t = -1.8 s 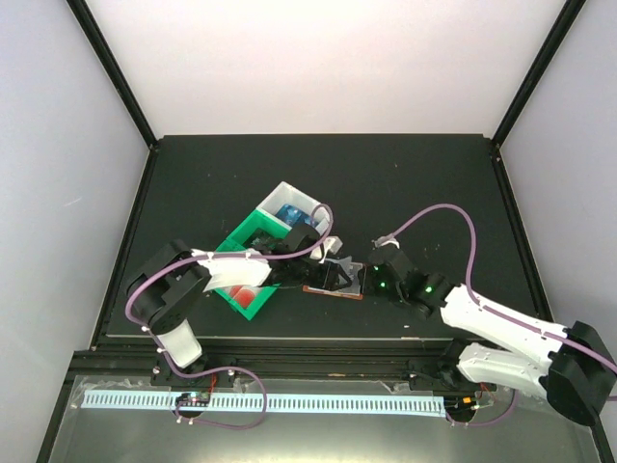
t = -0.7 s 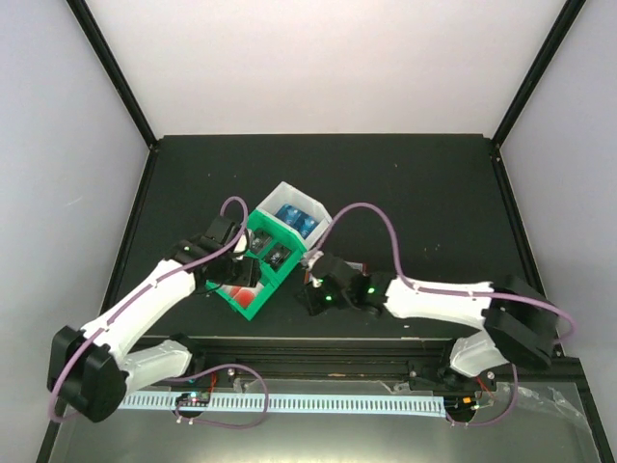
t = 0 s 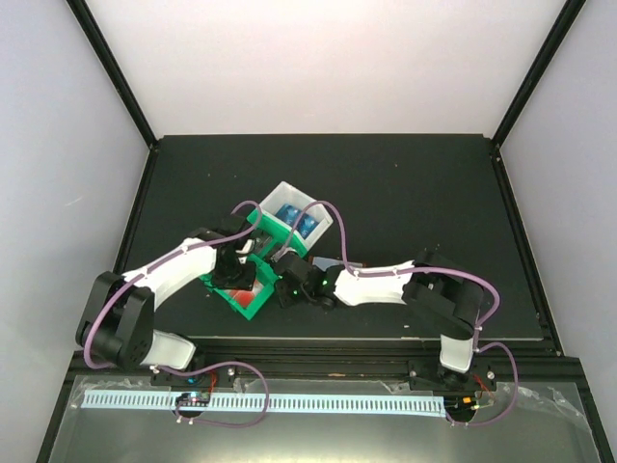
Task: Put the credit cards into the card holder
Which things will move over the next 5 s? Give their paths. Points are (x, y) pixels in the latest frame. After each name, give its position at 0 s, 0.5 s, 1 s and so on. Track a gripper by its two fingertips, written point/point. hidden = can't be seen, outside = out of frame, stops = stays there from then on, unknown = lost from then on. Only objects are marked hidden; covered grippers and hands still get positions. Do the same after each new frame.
green and white compartment bin: (269, 250) (266, 247) (264, 246) (261, 245) (258, 245) stops
red and white credit card: (247, 292) (246, 290) (247, 288) (253, 288) (257, 289) (256, 289) (255, 289) (253, 289) (250, 288) (247, 280) (272, 254)
robot's left gripper: (237, 286)/(252, 286) (240, 282)/(259, 283) (242, 282)/(257, 282) (247, 283)/(261, 283) (254, 283)/(266, 283) (264, 291)/(274, 290) (261, 291)/(274, 289) (258, 290)/(270, 289) (260, 286)/(264, 286) (248, 279)/(249, 279) (262, 251)/(262, 251)
robot's right gripper: (276, 289)/(283, 286) (287, 275)/(294, 273) (285, 275)/(292, 274) (285, 277)/(292, 275) (286, 276)/(292, 275) (285, 275)/(291, 274) (284, 275)/(291, 274) (284, 275)/(291, 274) (284, 275)/(290, 273) (278, 263)/(286, 262) (288, 260)/(303, 257)

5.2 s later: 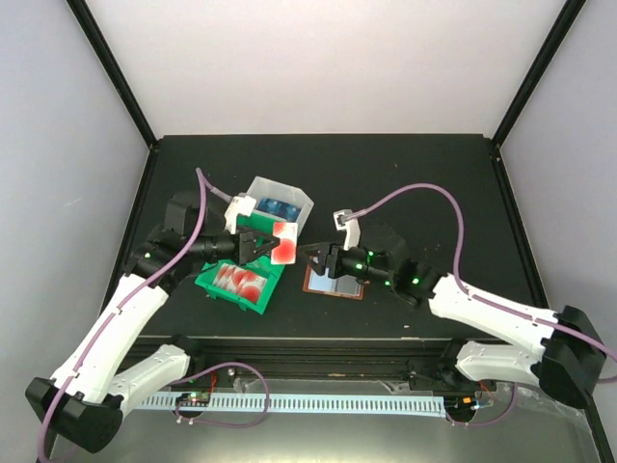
red and white credit card: (283, 243) (297, 239) (314, 246) (351, 270) (341, 273) (337, 275) (332, 276) (324, 276) stops
robot's left gripper: (278, 240)/(278, 240) (290, 237)/(290, 237) (282, 244)/(293, 246) (304, 270)/(320, 274) (301, 275)/(315, 278) (303, 275)/(312, 278) (303, 275)/(313, 278) stops
robot's right gripper: (298, 250)/(312, 247) (302, 246)/(304, 245) (319, 250)/(319, 250) (353, 274)/(354, 274) (344, 277)/(344, 277) (339, 280)/(339, 280) (335, 280)/(335, 281) (326, 279)/(331, 283) stops

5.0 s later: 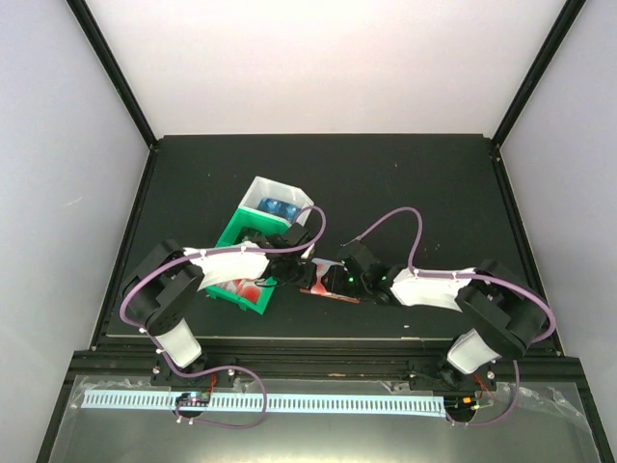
robot's left gripper: (302, 278)/(316, 282) (300, 279)/(316, 283) (300, 279)/(316, 283) (301, 280)/(316, 283) (298, 281)/(315, 285) (297, 277)/(313, 280) (299, 278)/(309, 280) (299, 280)/(307, 281) (298, 278)/(308, 279) (296, 241)/(319, 246) (286, 198)/(307, 203)
robot's right gripper: (322, 280)/(335, 283) (319, 289)/(331, 291) (321, 288)/(335, 290) (316, 288)/(329, 289) (315, 284)/(330, 283) (325, 284)/(339, 280) (323, 296)/(333, 290) (320, 291)/(329, 286) (318, 284)/(329, 281) (342, 257)/(357, 258) (352, 251)/(367, 253)

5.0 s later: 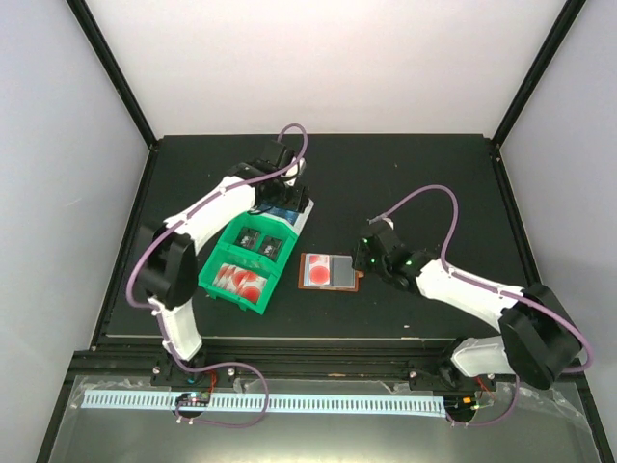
robot's left gripper: (285, 198)/(306, 203) (275, 196)/(291, 198) (280, 207)/(289, 207) (283, 210)/(291, 209) (288, 210)/(297, 208) (279, 206)/(293, 204) (287, 208)/(298, 206) (279, 200)/(293, 199) (266, 200)/(288, 202) (272, 205)/(291, 208) (277, 222)/(293, 225)
robot's right gripper: (352, 251)/(368, 253) (351, 237)/(366, 239) (343, 229)/(357, 229) (334, 229)/(347, 229) (330, 228)/(343, 228) (330, 229)/(343, 229) (331, 230)/(343, 230) (331, 230)/(343, 230) (327, 225)/(341, 225) (327, 226)/(340, 226) (316, 214)/(328, 216)

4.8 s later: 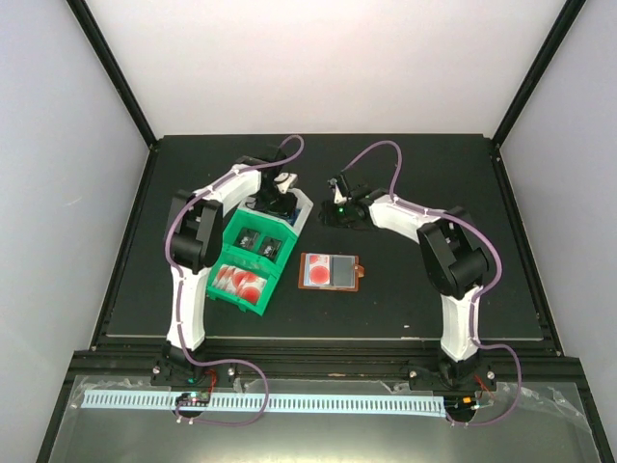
green and white compartment bin: (255, 247) (250, 254) (246, 261) stops
robot's left gripper: (278, 215)/(294, 218) (271, 230)/(288, 235) (258, 208)/(281, 214) (251, 214)/(273, 220) (247, 216)/(266, 223) (250, 209)/(263, 213) (249, 216)/(264, 221) (249, 216)/(260, 220) (250, 205)/(268, 209) (267, 217)/(286, 218) (271, 222)/(286, 222)
robot's right gripper: (318, 218)/(331, 219) (308, 212)/(321, 213) (293, 212)/(305, 211) stops

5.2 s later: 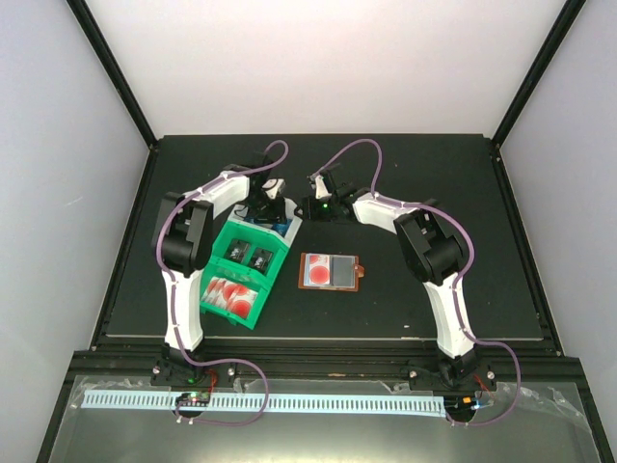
robot's left gripper: (275, 223)/(287, 223) (279, 219)/(286, 219) (286, 217)/(292, 217) (289, 222)/(296, 221) (286, 228)/(295, 229) (288, 228)/(291, 228) (285, 226)/(295, 227) (290, 230)/(297, 231) stops

